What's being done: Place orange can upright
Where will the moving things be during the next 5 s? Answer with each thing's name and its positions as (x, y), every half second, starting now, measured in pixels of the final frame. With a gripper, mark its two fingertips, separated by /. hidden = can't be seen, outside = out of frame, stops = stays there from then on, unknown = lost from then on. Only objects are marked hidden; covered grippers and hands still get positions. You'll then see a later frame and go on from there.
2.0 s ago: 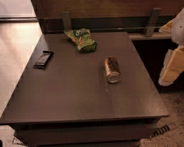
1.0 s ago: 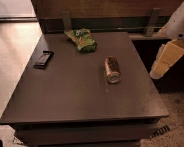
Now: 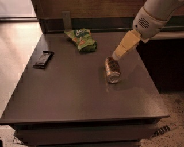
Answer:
robot gripper: (115, 58)/(145, 42) (108, 58)/(144, 50) (107, 58)/(144, 52) (104, 58)/(143, 53) (98, 59)/(141, 56) (96, 61)/(139, 60) (97, 64)/(138, 65) (96, 67)/(131, 67) (100, 71)/(121, 69) (101, 69)/(121, 67) (102, 68)/(120, 65)

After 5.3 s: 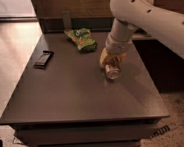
orange can: (112, 66) (120, 57) (128, 48) (129, 41) (131, 34) (126, 38) (123, 43) (118, 49) (114, 56) (110, 63) (108, 66)
robot gripper: (102, 67)/(120, 64) (110, 57)/(125, 55) (117, 48)/(131, 45) (119, 39)/(129, 37) (120, 30)/(127, 30) (116, 35)/(123, 30) (113, 43)/(121, 34) (109, 51)/(117, 39) (105, 58)/(113, 46) (102, 65)/(109, 53) (100, 67)/(107, 55)

